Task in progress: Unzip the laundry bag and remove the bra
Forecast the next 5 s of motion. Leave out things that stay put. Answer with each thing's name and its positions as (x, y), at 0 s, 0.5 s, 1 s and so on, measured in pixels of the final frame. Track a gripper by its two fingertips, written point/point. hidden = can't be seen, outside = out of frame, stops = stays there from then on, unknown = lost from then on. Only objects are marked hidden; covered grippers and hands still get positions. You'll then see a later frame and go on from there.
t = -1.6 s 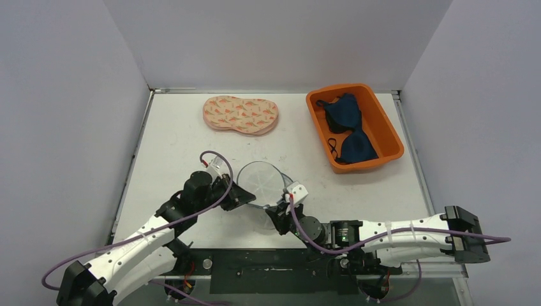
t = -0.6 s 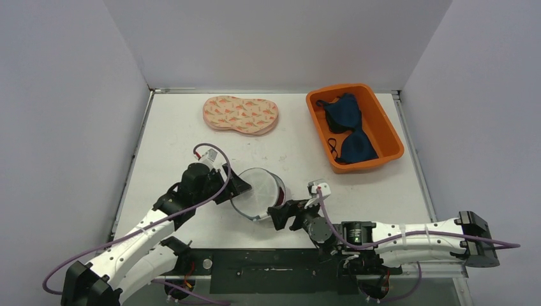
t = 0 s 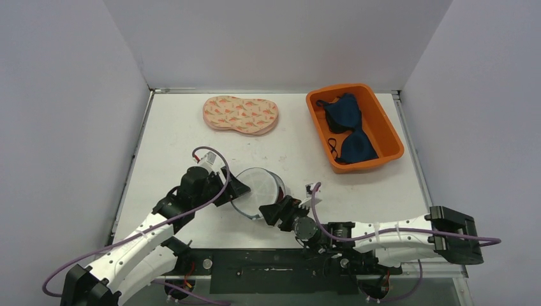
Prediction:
white mesh laundry bag: (258, 194) (235, 186) (232, 186) (248, 193) (243, 193) (241, 192) (240, 191) (242, 190) (242, 190) (243, 184) (243, 185)
robot's left gripper: (238, 194)/(249, 189) (225, 193)/(238, 187) (187, 176)/(203, 165) (203, 191)/(220, 181) (202, 191)/(219, 181) (194, 194)/(209, 180) stops
robot's right gripper: (262, 206)/(274, 209) (257, 189)/(258, 189) (245, 195)/(245, 195) (266, 196)/(282, 188) (263, 214)/(278, 215) (248, 202)/(259, 211) (240, 200)/(249, 211) (235, 209)/(246, 220) (230, 207)/(241, 220) (243, 196)/(250, 207) (256, 189)/(262, 196)

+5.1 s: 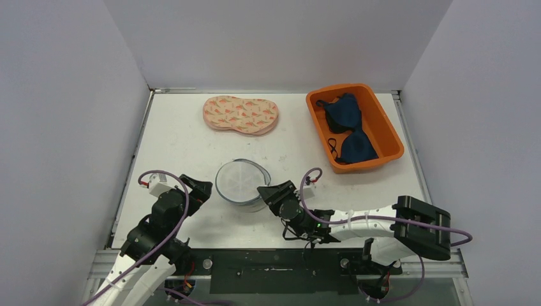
white mesh laundry bag: (243, 185) (243, 180) (243, 196) (257, 197) (260, 196) (261, 194) (261, 194) (266, 190) (269, 188) (269, 187) (274, 185)
robot's left gripper: (196, 197)/(210, 183) (199, 195)/(214, 183) (183, 185)/(198, 172) (196, 191)/(213, 179) (196, 193)/(213, 180) (195, 196)/(211, 182) (197, 196)/(212, 183) (214, 191)/(230, 181) (234, 193)/(251, 188) (238, 188)/(252, 185) (242, 182)/(242, 182)
robot's right gripper: (260, 188)/(263, 192) (264, 171)/(265, 172) (247, 179)/(248, 179) (274, 186)/(277, 186) (240, 202)/(257, 186) (240, 219)/(247, 207) (245, 210)/(245, 210) (270, 183)/(271, 182) (270, 184)/(271, 184) (264, 184)/(264, 184) (286, 173)/(286, 173)

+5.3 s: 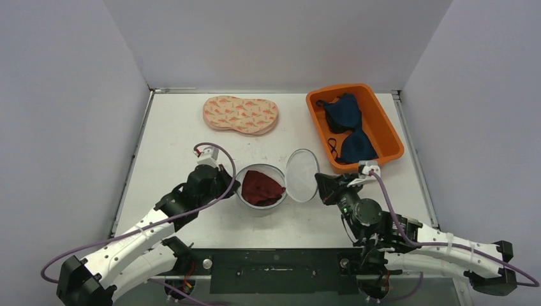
white mesh laundry bag: (276, 184) (277, 193) stops
robot's left gripper: (239, 183)/(239, 183) (238, 188)/(238, 188) (240, 188)/(240, 188) (238, 193)/(243, 192) (241, 199)/(241, 199) (241, 200)/(241, 200) stops
robot's right gripper: (316, 174)/(317, 174) (330, 180)/(344, 185) (273, 186)/(287, 182) (247, 209)/(258, 200) (243, 213)/(256, 202) (243, 213)/(258, 199) (253, 210)/(257, 205) (256, 204)/(256, 203) (264, 197)/(264, 196) (251, 207)/(267, 194) (254, 207)/(263, 199)

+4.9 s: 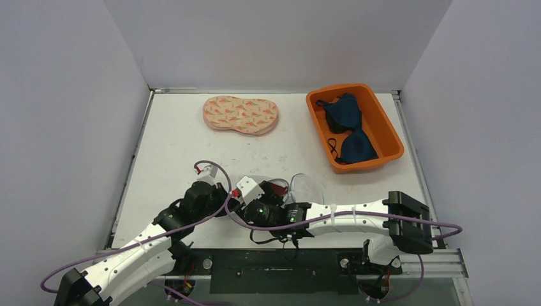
dark red bra: (265, 197) (265, 198) (263, 205) (262, 208) (263, 202) (267, 202) (274, 204) stops
robot's right gripper: (250, 209)/(263, 197) (269, 196)/(270, 195) (267, 204)/(268, 204) (263, 212)/(264, 211) (265, 206)/(265, 205) (246, 209)/(262, 200) (256, 207)/(265, 202) (257, 207)/(273, 199) (248, 208)/(267, 199) (259, 202)/(261, 201) (262, 206)/(264, 204)

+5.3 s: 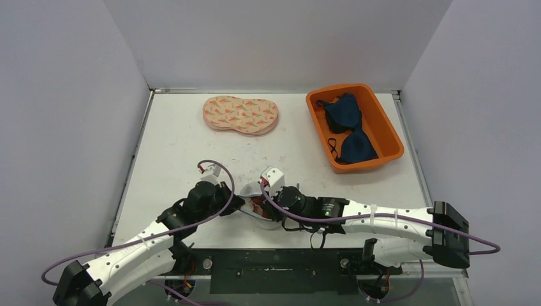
white mesh laundry bag: (269, 205) (270, 208) (271, 208) (273, 209) (275, 209) (276, 210) (276, 210) (277, 210) (280, 211) (281, 213) (283, 214)
dark red bra: (270, 207) (270, 207) (270, 200) (271, 203) (272, 205) (274, 207) (274, 207) (275, 206) (276, 204) (273, 201) (287, 180)
robot's left gripper: (244, 201)/(244, 201) (244, 199)/(244, 199) (248, 190)/(248, 190) (251, 194)/(251, 194) (253, 195)/(253, 195) (253, 201)/(253, 201) (253, 200)/(253, 200) (252, 199)/(252, 199) (253, 197)/(253, 197) stops
robot's right gripper: (262, 205)/(264, 203) (267, 208)/(268, 207) (269, 206)/(271, 204) (270, 204)/(282, 194) (257, 205)/(273, 193) (256, 212)/(272, 199) (265, 206)/(267, 203) (267, 205)/(271, 201) (273, 203)/(274, 202) (267, 207)/(268, 206) (273, 180)/(274, 179)

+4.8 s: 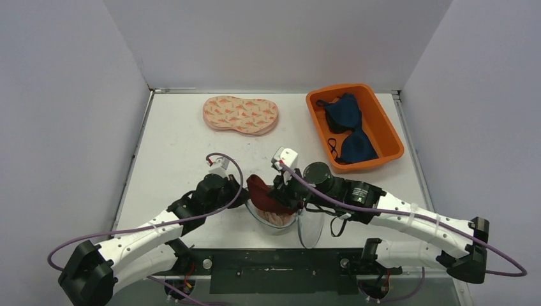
dark red bra: (270, 195) (321, 148) (372, 101) (375, 111) hidden hidden hidden (351, 144) stops
beige bra: (273, 212) (269, 209) (265, 205) (265, 205) (265, 205) (265, 205) (264, 204) (262, 204) (260, 203) (260, 206) (260, 208)
robot's left gripper: (252, 194)/(252, 194) (248, 193)/(248, 193) (244, 190)/(244, 190) (244, 191)/(244, 191) (244, 193)/(244, 193) (245, 192)/(245, 192) (243, 193)/(243, 193) (242, 191)/(242, 191) (242, 194)/(242, 194) (242, 198)/(242, 198) (241, 203)/(241, 203)
robot's right gripper: (268, 191)/(268, 190) (295, 143)/(296, 142) (360, 89)/(361, 89) (372, 106)/(373, 106) (357, 128)/(358, 128) (342, 138)/(353, 139) (334, 121)/(355, 124) (280, 156)/(300, 148) (251, 214)/(267, 202) (255, 210)/(268, 201) (251, 204)/(268, 196)

